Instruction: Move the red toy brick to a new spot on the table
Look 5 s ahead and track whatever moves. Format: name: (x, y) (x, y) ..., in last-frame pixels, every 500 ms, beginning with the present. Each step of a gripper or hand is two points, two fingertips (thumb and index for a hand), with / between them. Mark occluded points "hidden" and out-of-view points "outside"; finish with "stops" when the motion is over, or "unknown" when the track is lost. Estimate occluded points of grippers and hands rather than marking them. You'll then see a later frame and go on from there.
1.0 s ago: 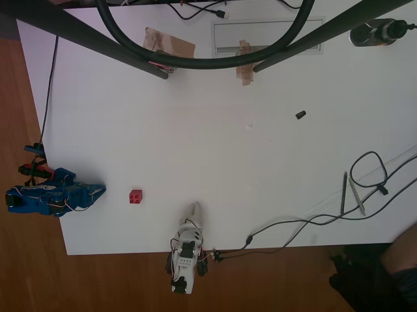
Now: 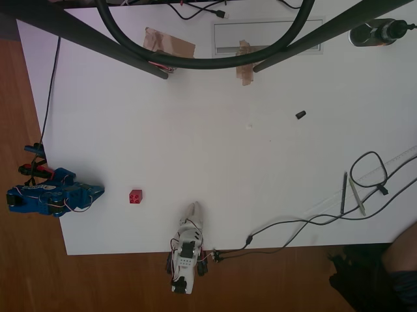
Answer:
red toy brick: (136, 196) (136, 196) (136, 196) (136, 196) (136, 196) (136, 196) (136, 195) (138, 191) (149, 185) (163, 179) (172, 174)
human hand: outside outside outside outside (404, 272)/(399, 255) (401, 275)/(399, 256) (405, 275)/(403, 254) (408, 281)/(402, 259) (405, 295)/(398, 279) (401, 307)/(394, 296) outside
gripper: (106, 189)/(106, 189) (107, 189)/(107, 189) (107, 189)/(107, 189) (110, 193)/(110, 192) (126, 201)/(129, 193) (133, 205)/(138, 193) (135, 202)/(142, 191) (138, 196)/(141, 190) (151, 190)/(153, 184) (167, 183)/(170, 178) (174, 177)/(178, 174)

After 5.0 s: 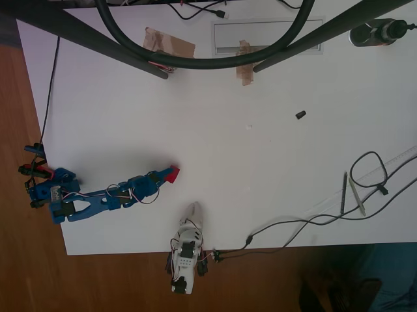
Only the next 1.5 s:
gripper: (174, 177)/(178, 174) (179, 179)/(182, 175) (177, 182)/(184, 175) (146, 206)/(147, 206)

